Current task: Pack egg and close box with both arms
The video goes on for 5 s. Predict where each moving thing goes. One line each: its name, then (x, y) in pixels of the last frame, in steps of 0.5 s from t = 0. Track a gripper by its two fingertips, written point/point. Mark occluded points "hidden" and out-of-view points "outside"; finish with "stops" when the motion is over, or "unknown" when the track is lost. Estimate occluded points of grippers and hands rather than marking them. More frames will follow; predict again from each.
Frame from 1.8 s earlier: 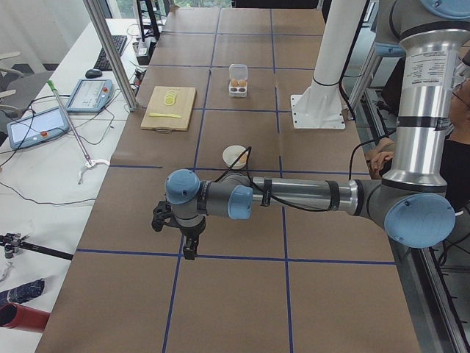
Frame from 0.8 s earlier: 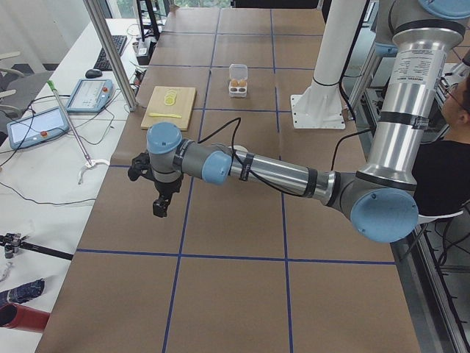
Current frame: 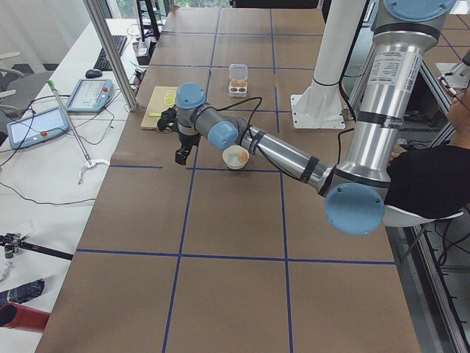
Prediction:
robot's left gripper: (189, 162)/(200, 145) (216, 159)/(222, 142) (233, 161)/(235, 145) (239, 156)/(242, 143) (236, 158)/(241, 145) (234, 161)/(240, 149) (234, 162)/(240, 150) (235, 164)/(241, 152) (235, 164)/(241, 152) (238, 164)/(243, 152) (240, 165)/(245, 154)

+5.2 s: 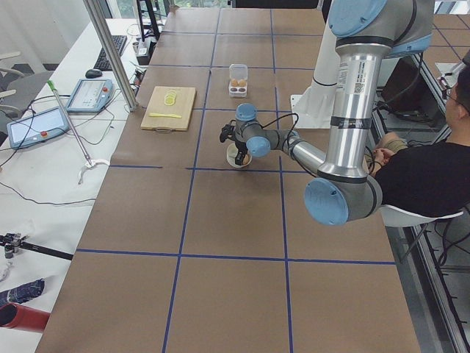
brown egg: (245, 159) (242, 155) (239, 151) (236, 146) hidden hidden hidden hidden hidden hidden (234, 88)
robot's left gripper: (240, 166)/(245, 155) (241, 166)/(245, 156) (240, 162)/(244, 153) (231, 150)/(235, 140) (221, 114)/(224, 103) (232, 92)/(233, 80) (236, 83)/(237, 72) (235, 86)/(236, 75) (233, 87)/(235, 72) (227, 86)/(228, 70) (222, 92)/(225, 76)

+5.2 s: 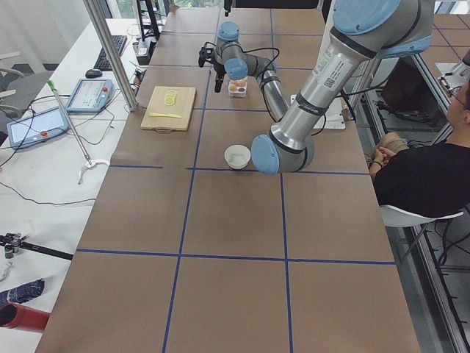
robot's left gripper: (216, 93)/(219, 78) (196, 95)/(202, 81) (191, 98)/(198, 84) (190, 101)/(197, 87) (190, 110)/(199, 96) (182, 135)/(192, 121) (167, 182)/(181, 165) (177, 231)/(192, 209) (182, 260)/(196, 236) (187, 265)/(199, 240) (190, 265)/(200, 239)
robot's right gripper: (228, 19)/(230, 15) (238, 44)/(239, 42) (244, 62)/(244, 62) (240, 77)/(240, 77) (237, 80)/(237, 79) (224, 60)/(225, 55) (221, 24)/(220, 17) (230, 7)/(229, 1) (234, 7)/(234, 1) stops

